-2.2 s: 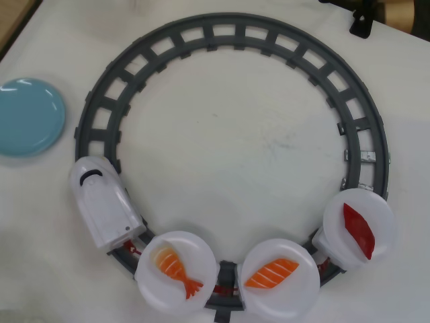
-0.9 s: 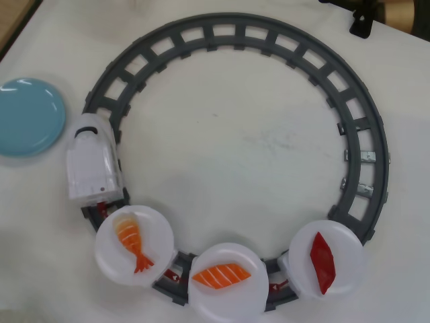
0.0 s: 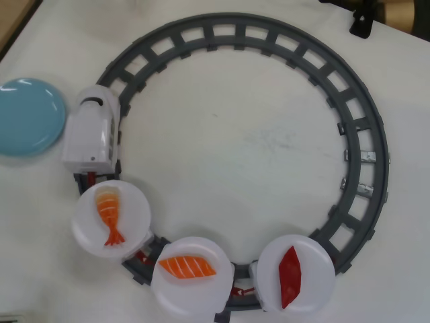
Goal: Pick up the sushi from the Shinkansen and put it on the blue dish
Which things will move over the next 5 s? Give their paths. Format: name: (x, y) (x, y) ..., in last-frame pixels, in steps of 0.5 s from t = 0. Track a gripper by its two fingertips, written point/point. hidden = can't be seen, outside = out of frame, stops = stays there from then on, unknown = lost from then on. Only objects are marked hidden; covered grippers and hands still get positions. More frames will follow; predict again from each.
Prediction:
red tuna sushi: (290, 277) (270, 282) (249, 284) (229, 281) (208, 279) (188, 274) (169, 266) (150, 256) (135, 244) (122, 230) (110, 215)
orange salmon sushi: (187, 267) (169, 259) (153, 250) (140, 236) (126, 222) (114, 208) (105, 193) (98, 175) (94, 159) (92, 143) (92, 127)
orange shrimp sushi: (109, 215) (99, 198) (93, 182) (90, 164) (88, 146) (87, 128) (89, 110) (94, 94) (100, 79) (108, 65) (118, 52)
white toy Shinkansen locomotive: (92, 131) (95, 116) (100, 102) (109, 89) (117, 76) (127, 64) (138, 53) (151, 44) (164, 37) (179, 30) (195, 26)
train car with white plate: (112, 220) (103, 205) (96, 190) (93, 173) (89, 156) (88, 138) (90, 121) (94, 106) (101, 92) (109, 78) (119, 65)
train car with white plate: (192, 277) (174, 271) (157, 262) (143, 249) (129, 236) (116, 222) (105, 207) (97, 191) (91, 175) (88, 157) (88, 140)
train car with white plate: (295, 275) (275, 281) (257, 283) (237, 283) (216, 282) (196, 279) (177, 272) (159, 262) (145, 252) (131, 239) (118, 225)
white robot gripper: outside (50, 108)/(55, 146) (92, 137)/(80, 174) (118, 174)/(102, 208) (143, 211)/(123, 242) (142, 217)/(121, 248) (118, 193)/(98, 226) (124, 193)/(104, 225) (146, 207)/(123, 239) (145, 204)/(122, 236) (118, 189)/(100, 222)

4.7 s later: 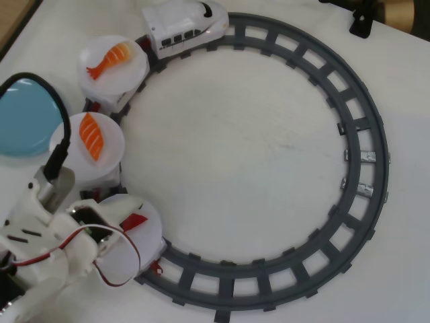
red tuna sushi: (116, 225) (107, 209) (98, 192) (94, 171) (95, 158) (64, 152) (0, 138) (0, 120) (0, 116) (4, 112) (10, 112)
orange salmon sushi: (91, 137) (93, 121) (95, 104) (101, 88) (108, 74) (114, 65) (123, 54) (134, 42) (146, 33) (160, 24) (175, 17)
orange shrimp sushi: (112, 59) (122, 47) (135, 35) (149, 25) (163, 17) (173, 12) (186, 7) (202, 3) (218, 1) (236, 2) (253, 4)
white toy Shinkansen locomotive: (185, 28) (201, 24) (217, 21) (233, 20) (248, 21) (258, 23) (271, 26) (286, 30) (300, 36) (313, 43) (325, 53)
train car with white plate: (113, 73) (123, 60) (135, 49) (148, 39) (162, 31) (172, 27) (185, 21) (201, 16) (216, 13) (232, 13) (248, 15)
train car with white plate: (87, 150) (88, 134) (90, 118) (95, 102) (103, 89) (108, 80) (118, 67) (129, 55) (140, 45) (154, 36) (169, 28)
train car with white plate: (125, 233) (113, 219) (103, 204) (95, 187) (90, 171) (88, 160) (87, 144) (88, 127) (91, 112) (98, 97) (107, 83)
white robot gripper: (142, 201)/(120, 233) (102, 181)/(87, 215) (79, 164)/(69, 198) (90, 144)/(80, 173) (93, 141)/(85, 162) (61, 141)/(55, 160) outside outside outside (2, 102)/(1, 122) outside

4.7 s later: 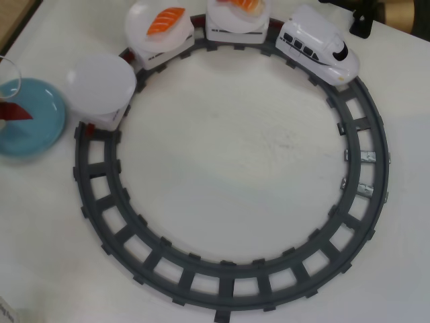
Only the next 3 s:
red tuna sushi: (6, 111) (12, 113) (19, 116) stops
orange salmon sushi: (166, 21) (181, 15) (197, 9) (212, 6) (228, 5) (244, 5) (257, 6)
orange shrimp sushi: (243, 2) (260, 5) (277, 9) (292, 15) (307, 20) (320, 29) (331, 37)
white toy Shinkansen locomotive: (318, 46) (330, 58) (341, 69) (351, 81) (359, 94) (366, 109) (371, 122)
train car with white plate: (239, 13) (254, 16) (270, 19) (286, 25) (301, 31) (315, 39) (325, 46)
train car with white plate: (160, 32) (175, 26) (189, 20) (205, 16) (221, 13) (236, 13) (249, 14)
train car with white plate: (101, 92) (111, 77) (121, 63) (132, 52) (144, 42) (158, 33) (169, 27)

